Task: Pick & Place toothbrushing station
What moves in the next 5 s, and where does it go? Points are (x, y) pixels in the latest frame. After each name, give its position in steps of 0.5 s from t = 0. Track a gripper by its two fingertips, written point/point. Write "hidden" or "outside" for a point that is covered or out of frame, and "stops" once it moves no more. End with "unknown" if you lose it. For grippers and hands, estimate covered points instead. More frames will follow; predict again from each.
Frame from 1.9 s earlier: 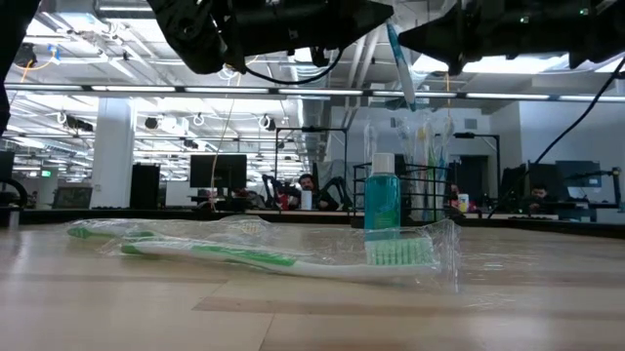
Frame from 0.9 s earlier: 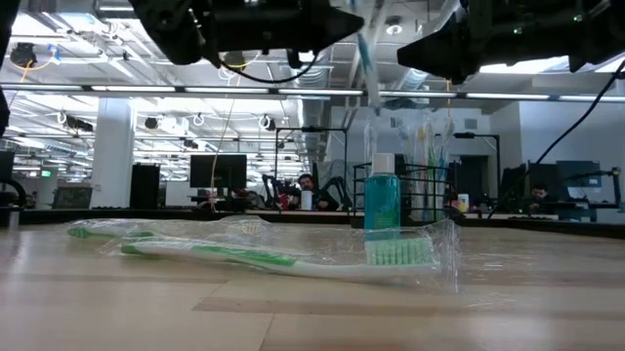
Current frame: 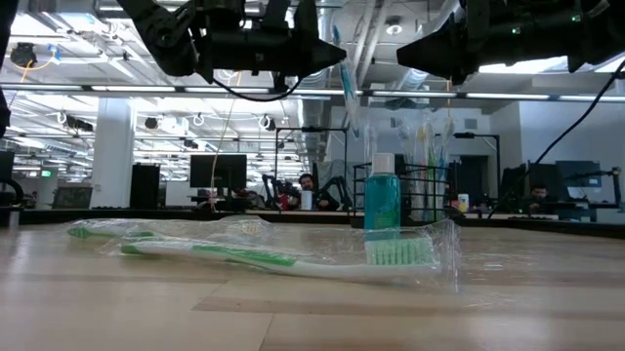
wrapped blue toothbrush: (347, 82) (349, 96) (359, 110) (356, 121) (360, 138) (363, 154) (365, 161) stops
robot's left gripper: (344, 56)/(344, 56) (349, 67)/(349, 67) (358, 83)/(358, 83) (356, 95)/(356, 94) (360, 112)/(360, 112) (361, 135)/(363, 134) (359, 139)/(363, 136) (355, 132)/(361, 129) (352, 127)/(357, 124) (356, 127)/(362, 123) (349, 131)/(363, 123)

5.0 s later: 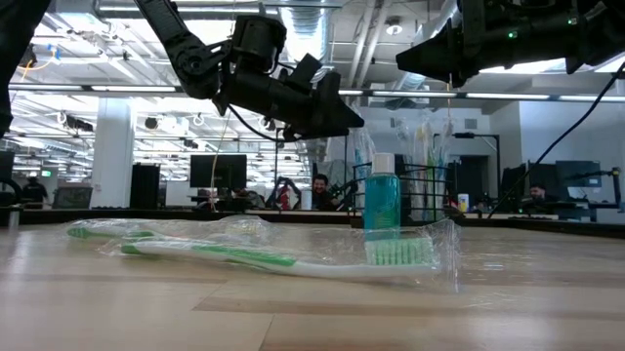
wrapped orange toothbrush: (192, 230) (192, 230) (192, 230) (192, 230) (192, 230) (192, 230) (193, 230) (194, 230) (193, 230) (196, 226) (201, 220)
robot's left gripper: (349, 131)/(363, 123) (336, 116)/(348, 107) (311, 98)/(314, 82) (263, 114)/(249, 94) (246, 176)/(230, 167) (239, 195)/(224, 189) (231, 232)/(215, 228) (228, 226)/(209, 221) (227, 230)/(210, 231) (222, 244)/(209, 246) (235, 224)/(235, 224)

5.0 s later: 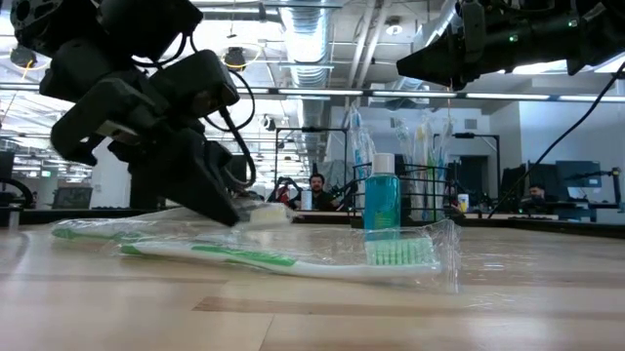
wrapped orange toothbrush: (201, 220) (224, 163) (259, 86) (284, 43) (314, 38) (346, 45) (362, 56) (370, 60) (371, 60) stops
robot's left gripper: (235, 224)/(235, 224) (275, 162)/(275, 162) (302, 48)/(302, 48) (314, 5)/(314, 5) outside (374, 4)/(374, 4) (381, 16)/(381, 16) (394, 21)/(394, 21) stops
robot's right gripper: (397, 66)/(398, 71) (397, 66)/(398, 71) (397, 66)/(398, 71) (397, 53)/(397, 59) (397, 40)/(397, 47) (399, 33)/(397, 41) (401, 20)/(398, 29) (401, 19)/(398, 28) (401, 18)/(398, 27) (401, 18)/(398, 27) (400, 19)/(400, 21)

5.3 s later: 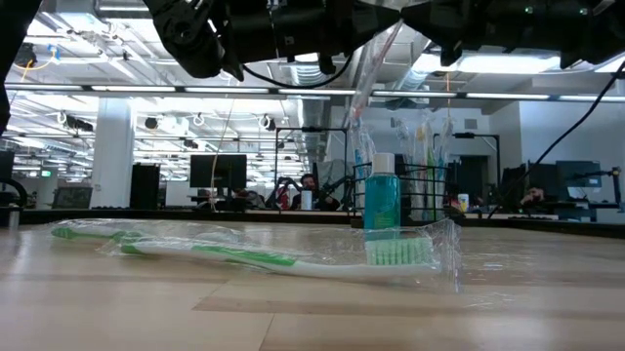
wrapped orange toothbrush: (377, 59) (380, 59) (381, 59) (379, 75) (378, 98) (377, 115) (377, 130) (380, 142) (382, 154) (384, 158) (381, 161)
robot's left gripper: (398, 17)/(398, 17) (397, 21)/(398, 19) (374, 17)/(378, 9) (341, 24)/(343, 16) (340, 26)/(341, 18) (340, 27)/(341, 18) (340, 31)/(341, 23) stops
robot's right gripper: (402, 13)/(402, 13) (401, 15)/(401, 15) (400, 19)/(400, 19) (395, 36)/(395, 36) (386, 48)/(386, 48) (387, 65)/(387, 65) (379, 93)/(379, 93) (375, 110)/(375, 110) (385, 119)/(385, 119) (386, 123)/(387, 125) (386, 124)/(390, 130)

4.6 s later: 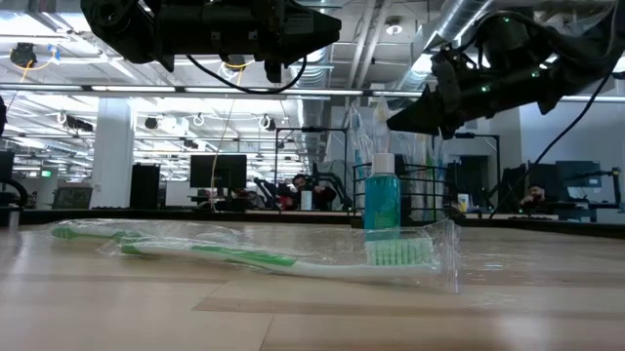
wrapped green toothbrush: (144, 235) (144, 235) (144, 235) (144, 235) (144, 235) (144, 235) (144, 235) (144, 235) (144, 235) (129, 236) (131, 235)
robot's left gripper: (340, 34)/(341, 26) (340, 35)/(341, 27) (340, 39)/(341, 31) (339, 59)/(339, 50) (316, 87)/(313, 78) (245, 152)/(237, 142) (208, 180)/(200, 173) (187, 224)/(178, 219) (194, 223)/(185, 219) (162, 243)/(151, 240) (167, 239)/(167, 239)
robot's right gripper: (387, 123)/(388, 126) (386, 123)/(390, 130) (402, 99)/(403, 108) (413, 85)/(410, 94) stops

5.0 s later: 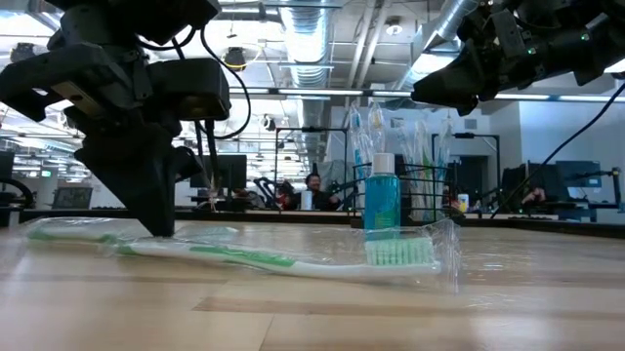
wrapped green toothbrush: (131, 235) (184, 207) (238, 141) (293, 76) (337, 40) (367, 49) (383, 55) (383, 55) (384, 55) (383, 57) (384, 61)
robot's left gripper: (167, 239)/(167, 239) (226, 201)/(226, 201) (289, 109)/(289, 109) (343, 21)/(343, 21) outside (379, 12)/(379, 12) (396, 19)/(396, 19) stops
robot's right gripper: (414, 88)/(412, 96) (414, 88)/(412, 96) (414, 87)/(411, 94) (412, 76)/(409, 84) (409, 59)/(406, 68) (410, 43)/(406, 53) (416, 19)/(410, 31) (404, 16)/(399, 28) (401, 10)/(397, 21) (401, 10)/(401, 10) (400, 14)/(400, 14)

